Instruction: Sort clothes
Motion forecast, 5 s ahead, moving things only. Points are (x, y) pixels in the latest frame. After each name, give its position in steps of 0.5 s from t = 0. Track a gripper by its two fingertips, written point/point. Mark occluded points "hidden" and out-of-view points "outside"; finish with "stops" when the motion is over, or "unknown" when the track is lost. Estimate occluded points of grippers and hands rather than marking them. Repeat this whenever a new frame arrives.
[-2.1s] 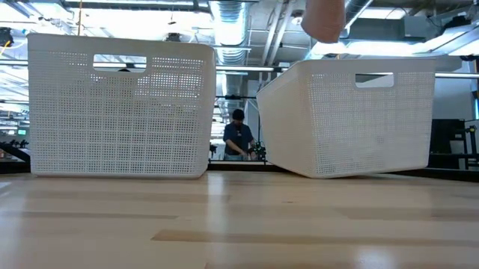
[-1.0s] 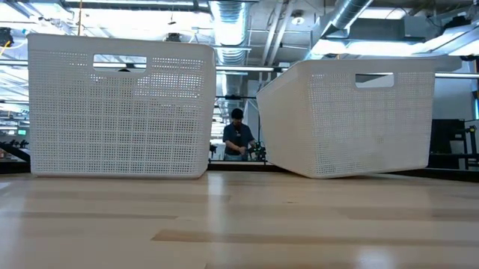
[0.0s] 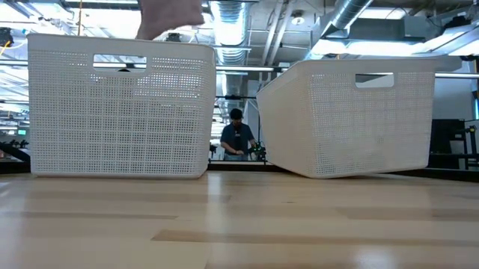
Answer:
pink garment: (171, 11) (169, 26) (175, 36) (180, 47) (179, 57) (171, 66) (151, 81) hidden hidden hidden hidden
robot's left gripper: outside outside (184, 32)/(185, 35) (177, 73)/(173, 77) (167, 85)/(162, 89) (155, 96)/(146, 99) (150, 98)/(134, 103) (143, 84)/(124, 90) (159, 59)/(151, 57) (161, 106)/(158, 103) (157, 131)/(155, 128)

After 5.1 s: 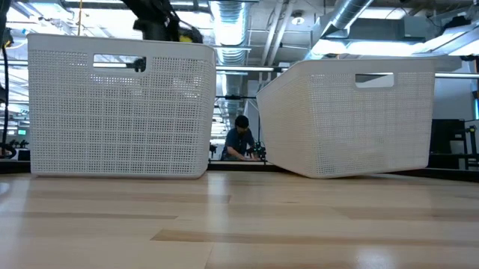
white perforated basket: (350, 116) (350, 116) (350, 116) (350, 116) (350, 116) (350, 116) (350, 116) (350, 116) (350, 116) (356, 116) (364, 117)
robot's left gripper: (159, 122)/(157, 119) (175, 56)/(174, 53) outside outside outside outside outside outside outside outside outside
robot's right gripper: outside outside outside outside outside outside outside outside (337, 21)/(334, 26) (338, 72)/(335, 73) (322, 76)/(322, 76)

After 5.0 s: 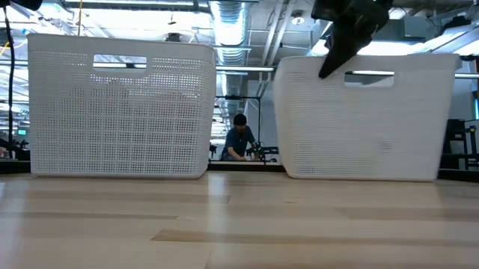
white perforated basket: (364, 117) (368, 115) (372, 114) stops
robot's left gripper: outside outside outside (91, 24)/(67, 14) (95, 21)/(71, 8) (102, 43)/(81, 34) (112, 42)/(95, 33) (100, 9)/outside outside (5, 19)/outside (28, 38)/outside
robot's right gripper: (322, 76)/(322, 76) (324, 71)/(323, 72) outside/(318, 9) outside outside outside (428, 1)/(386, 29) (413, 45)/(384, 62) outside/(439, 7) outside/(461, 20) outside/(465, 24)

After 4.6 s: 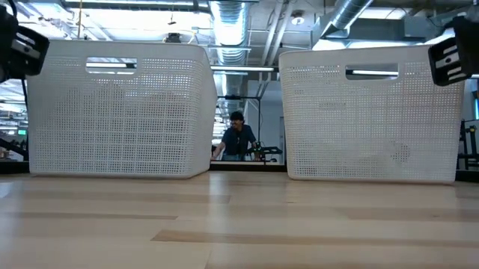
robot's left gripper: (12, 29)/outside (29, 43)/outside (45, 48)/(7, 37) (43, 89)/(7, 87) (43, 100)/(8, 103) stops
robot's right gripper: outside/(462, 25) outside/(452, 41) (424, 52)/(399, 65) (422, 67)/(399, 77) (427, 98)/(403, 103) (434, 125)/(409, 125) stops

